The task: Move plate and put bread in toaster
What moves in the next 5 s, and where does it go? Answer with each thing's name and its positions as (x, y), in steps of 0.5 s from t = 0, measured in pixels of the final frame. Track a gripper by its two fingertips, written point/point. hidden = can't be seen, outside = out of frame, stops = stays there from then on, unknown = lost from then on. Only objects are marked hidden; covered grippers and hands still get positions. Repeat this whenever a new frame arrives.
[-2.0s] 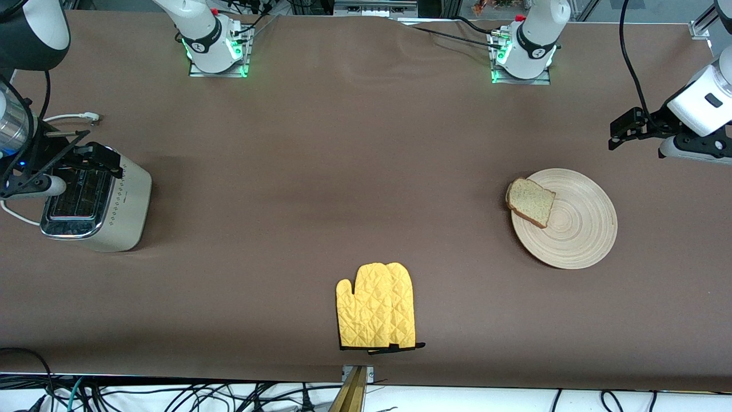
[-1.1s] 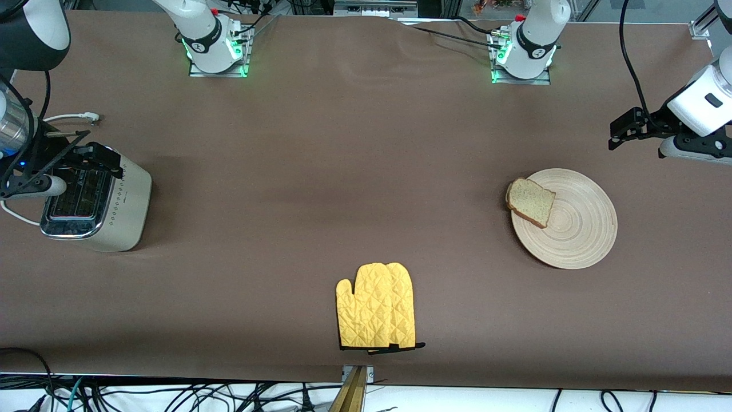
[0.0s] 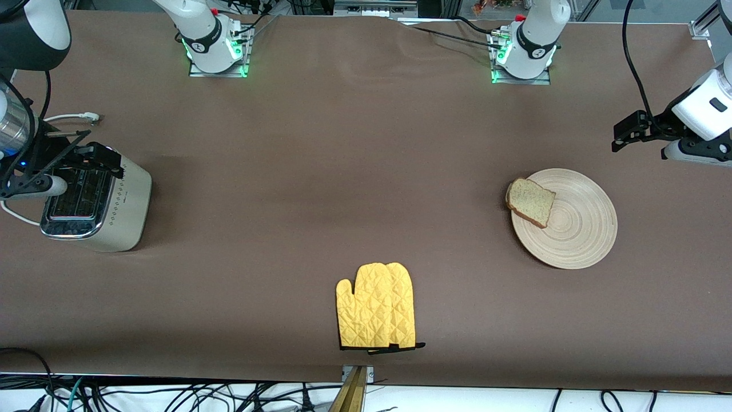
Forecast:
round wooden plate: (564, 219) (564, 219) (564, 219) (564, 219) (564, 219) (564, 219) (564, 219) (564, 219) (555, 217) (519, 215) (450, 218)
slice of bread: (531, 203) (531, 203) (531, 203) (531, 203) (531, 203) (531, 203) (531, 203) (531, 203) (523, 200) (490, 194) (425, 194)
robot's left gripper: (615, 148)/(660, 154) (615, 148)/(660, 154) (614, 147)/(659, 154) (613, 147)/(658, 154) (616, 152)/(660, 158) (642, 187)/(671, 192) (629, 205)/(643, 211) (605, 210)/(612, 215) (598, 212)/(599, 213) (564, 211)/(564, 212) (488, 222)/(489, 223)

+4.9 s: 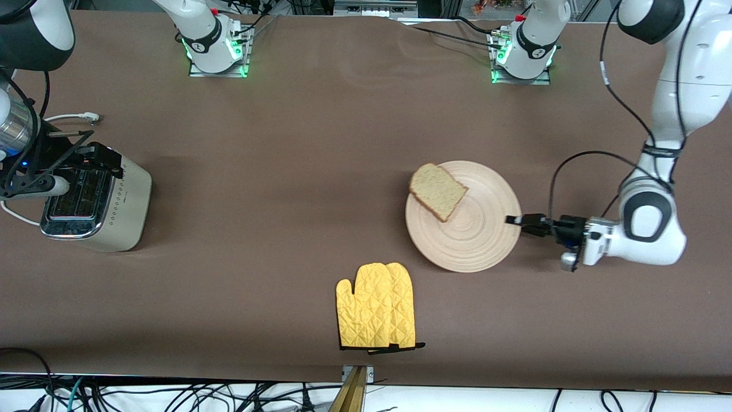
round wooden plate: (463, 216) (413, 223) (401, 220) (393, 217) stops
slice of bread: (438, 191) (388, 203) (376, 201) (369, 199) (369, 199) (369, 199) (369, 199) (369, 198) (367, 197) (336, 198) (248, 195)
robot's left gripper: (505, 218)/(505, 220) (455, 220)/(455, 221) (434, 215)/(439, 218) (486, 203)/(509, 213) (557, 170)/(595, 185) (605, 146)/(653, 156) (609, 143)/(656, 150) stops
robot's right gripper: (73, 180)/(119, 176) (78, 183)/(124, 179) (168, 201)/(203, 195) (264, 207)/(295, 211) (313, 189)/(339, 202) (333, 178)/(356, 194) (337, 176)/(357, 191) (348, 181)/(354, 185) (352, 185)/(354, 186) (328, 184)/(330, 186) (222, 190)/(225, 191)

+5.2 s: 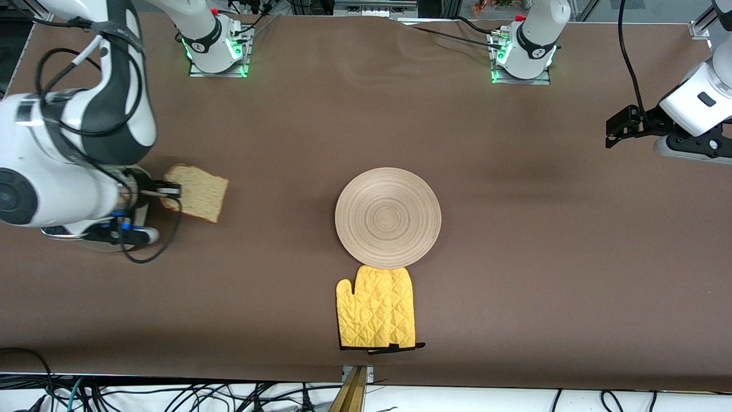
slice of bread: (194, 192) (135, 193) (77, 194) (61, 195) (63, 194) (68, 194) (74, 195) stops
robot's right gripper: (168, 186)/(171, 186) (62, 170)/(67, 170) (28, 184)/(33, 184) (26, 192)/(30, 192) (19, 185)/(24, 186) (32, 188)/(37, 188) (54, 193)/(58, 193) (56, 190)/(60, 190) (66, 189)/(71, 190) (59, 188)/(63, 188) (47, 190)/(52, 190)

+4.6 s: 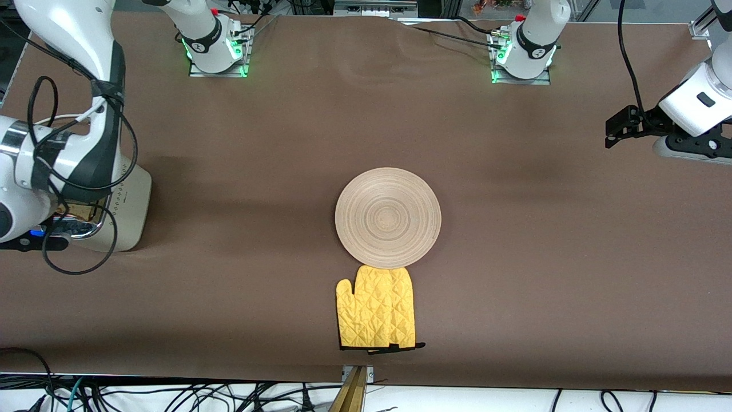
robot's right gripper: (55, 187)/(60, 188) (48, 190)/(53, 190) (44, 186)/(49, 186) (33, 178)/(37, 179) (39, 177)/(44, 178) (27, 176)/(31, 176) (31, 179)/(36, 180) (45, 192)/(49, 193) (39, 196)/(63, 198) (22, 198)/(72, 201) (82, 208)/(126, 206)

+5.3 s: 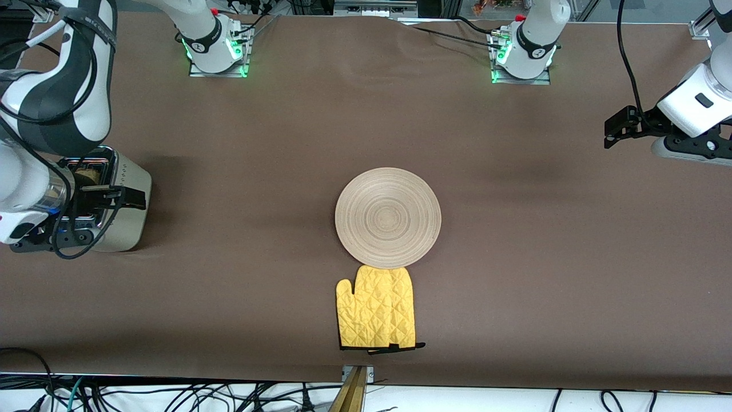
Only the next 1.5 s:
robot's right gripper: (100, 210)/(142, 205) (71, 205)/(117, 198) (66, 178)/(111, 171) (57, 174)/(102, 171)

